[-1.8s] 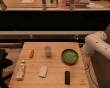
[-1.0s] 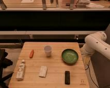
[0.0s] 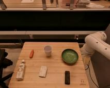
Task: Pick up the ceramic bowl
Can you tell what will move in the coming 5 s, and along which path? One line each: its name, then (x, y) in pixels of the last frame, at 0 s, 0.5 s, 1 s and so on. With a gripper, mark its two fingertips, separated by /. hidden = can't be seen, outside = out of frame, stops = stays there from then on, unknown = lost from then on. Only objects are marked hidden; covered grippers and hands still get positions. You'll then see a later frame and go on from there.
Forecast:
robot's right gripper: (85, 63)/(82, 51) (85, 63)/(82, 51) (85, 63)/(82, 51) (84, 63)/(81, 51) (81, 64)/(78, 52) (80, 66)/(76, 55) (80, 66)/(76, 55) (79, 66)/(76, 56) (79, 67)/(75, 56) stops

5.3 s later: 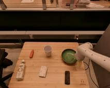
green ceramic bowl: (70, 56) (70, 56) (70, 57) (70, 57) (72, 56) (72, 54) (72, 54) (71, 54) (70, 54) (69, 54) (69, 55)
robot's right gripper: (78, 67)/(75, 56) (78, 67)/(74, 57) (78, 67)/(74, 57) (76, 64)/(75, 60) (76, 62)/(76, 61) (76, 60)/(75, 59) (76, 59)/(76, 58) (75, 58)/(75, 57) (75, 58)/(75, 57) (75, 58)/(74, 57) (74, 57)/(73, 57)

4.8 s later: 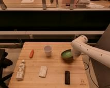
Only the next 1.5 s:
green ceramic bowl: (69, 55) (68, 55) (67, 54) (67, 54)

